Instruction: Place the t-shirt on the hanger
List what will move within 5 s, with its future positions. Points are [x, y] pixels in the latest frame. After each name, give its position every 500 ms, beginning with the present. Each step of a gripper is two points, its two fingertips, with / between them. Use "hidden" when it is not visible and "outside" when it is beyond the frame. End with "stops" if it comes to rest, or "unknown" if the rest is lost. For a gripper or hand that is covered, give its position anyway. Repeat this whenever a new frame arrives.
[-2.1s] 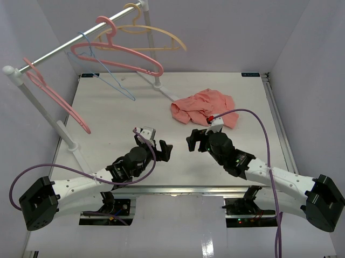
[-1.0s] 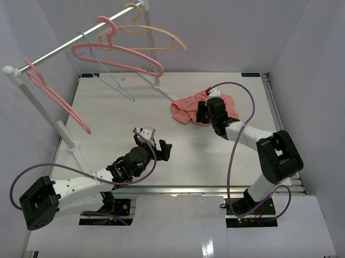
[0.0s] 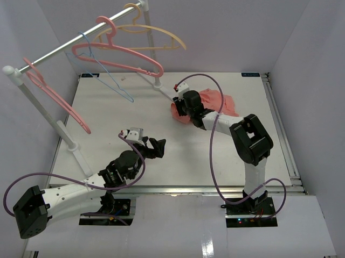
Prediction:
salmon pink t-shirt: [205, 108] [206, 108] [205, 112] [205, 115] [206, 117] [202, 121] [189, 139] [181, 154] stops
robot's left gripper: [148, 137]/[164, 139] [150, 137]/[165, 140] [167, 139]/[181, 144] [186, 134]/[198, 142] [192, 129]/[200, 133] [179, 115]/[179, 115] [179, 138]/[179, 138] [175, 152]/[175, 152] [180, 149]/[180, 149] [179, 148]/[179, 148] [178, 145]/[178, 145]
robot's right gripper: [179, 106]/[185, 103] [189, 108]/[189, 107] [206, 113]/[207, 113] [209, 125]/[209, 125] [210, 125]/[211, 125] [220, 120]/[220, 120] [214, 133]/[214, 133] [204, 137]/[211, 136] [196, 133]/[210, 129] [199, 140]/[213, 135] [210, 141]/[225, 138]

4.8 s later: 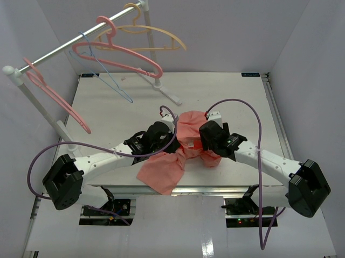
robot's left gripper: [179, 144]/[179, 144] [178, 145]/[178, 145] [177, 144]/[177, 144] [176, 144]/[176, 144] [175, 142]/[175, 142] [172, 143]/[172, 143] [163, 142]/[175, 144] [163, 104]/[177, 104] [155, 80]/[171, 78] [103, 85]/[119, 77] [105, 90]/[119, 83]
robot's right gripper: [208, 142]/[222, 139] [205, 141]/[219, 138] [209, 143]/[217, 142] [209, 142]/[218, 141] [213, 142]/[215, 142] [211, 137]/[211, 137] [201, 136]/[201, 135] [200, 138]/[200, 138] stops

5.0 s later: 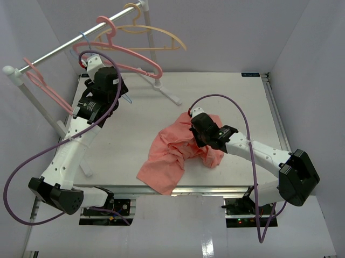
blue wire hanger: [99, 70] [98, 70] [95, 69] [86, 80] [97, 108] [127, 128] [147, 128] [158, 127] [164, 133] [168, 137] [171, 140]
robot's left gripper: [105, 91]/[118, 83] [109, 90]/[116, 86] [106, 85]/[106, 85] [97, 94]/[97, 94] [104, 124]/[104, 124] [126, 144]/[126, 144] [140, 147]/[140, 147] [145, 148]/[145, 148] [150, 156]/[150, 156] [152, 157]/[152, 157] [154, 159]/[154, 159]
robot's right gripper: [199, 139]/[199, 139] [198, 140]/[199, 140] [198, 140]/[199, 140] [198, 140]/[199, 140] [198, 140]/[199, 140] [201, 139]/[202, 139] [209, 134]/[209, 133] [211, 132]/[211, 132] [213, 127]/[213, 127] [215, 126]/[216, 126] [216, 126]/[216, 126]

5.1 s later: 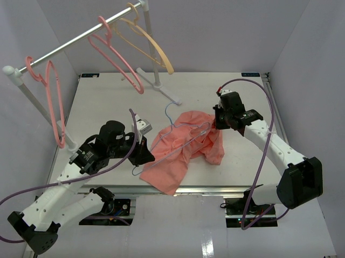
salmon pink t-shirt: [183, 149] [185, 148] [186, 146] [186, 145] [186, 145] [187, 145] [187, 145] [187, 145] [189, 144] [193, 144] [195, 143]
blue wire hanger: [171, 140] [170, 135] [163, 130] [165, 127] [171, 135] [174, 136] [176, 135] [178, 134] [180, 134] stops
robot's left gripper: [155, 159]/[155, 159] [152, 152]/[152, 152] [146, 147]/[146, 147] [151, 147]/[151, 147] [151, 154]/[151, 154] [154, 153]/[154, 153] [155, 152]/[155, 152] [159, 150]/[159, 150] [160, 151]/[160, 151] [163, 149]/[163, 149] [162, 148]/[162, 148]
robot's right gripper: [216, 124]/[216, 124] [216, 122]/[216, 122] [217, 124]/[217, 124] [216, 126]/[216, 126] [217, 120]/[218, 120] [217, 119]/[217, 119] [216, 119]/[216, 119] [209, 121]/[209, 121] [206, 119]/[206, 119] [193, 127]/[193, 127] [197, 126]/[197, 126]

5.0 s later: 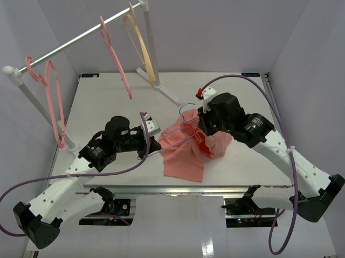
salmon pink t-shirt: [195, 142] [193, 143] [195, 142] [198, 143] [200, 144] [201, 144] stops
blue wire hanger: [182, 132] [179, 132] [183, 132] [189, 134] [191, 133] [192, 134] [190, 131] [187, 132] [184, 137] [183, 141] [183, 142]
robot's left gripper: [161, 147]/[161, 147] [156, 146]/[156, 146] [161, 147]/[161, 147] [167, 142]/[167, 142] [170, 139]/[170, 139] [173, 140]/[173, 140] [172, 142]/[172, 142] [170, 144]/[170, 144] [169, 152]/[169, 152] [169, 155]/[169, 155] [168, 155]/[168, 155]
robot's right gripper: [199, 125]/[200, 125] [213, 112]/[214, 112] [203, 114]/[203, 114] [194, 118]/[194, 118] [192, 116]/[192, 116] [192, 116]/[196, 114] [191, 119]/[200, 112] [193, 120]/[200, 106] [198, 134]/[200, 119] [195, 134]/[194, 119] [193, 136]/[192, 129]

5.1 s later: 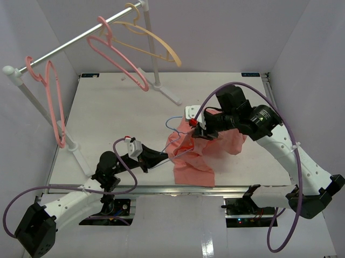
salmon pink t-shirt: [203, 145] [204, 147] [204, 151] [204, 154] [203, 154] [202, 154] [202, 154] [202, 154] [202, 153] [198, 148] [195, 147]
blue wire hanger: [183, 142] [186, 144] [189, 135] [193, 122] [194, 121] [194, 122] [194, 123] [194, 124] [195, 129] stops
robot's left gripper: [168, 155]/[168, 155] [170, 154]/[170, 154] [158, 125]/[166, 134] [162, 132]/[169, 135] [170, 137]/[177, 137] [177, 135]/[184, 135] [176, 132]/[182, 131] [178, 135]/[183, 135] [165, 125]/[165, 125] [155, 113]/[155, 113] [145, 111]/[145, 111]
robot's right gripper: [192, 136]/[191, 129] [189, 137]/[189, 137] [192, 132]/[193, 132] [202, 122]/[202, 122] [202, 123]/[202, 123] [200, 123]/[201, 123] [201, 125]/[201, 125] [200, 125]/[200, 124] [203, 131]/[204, 131] stops

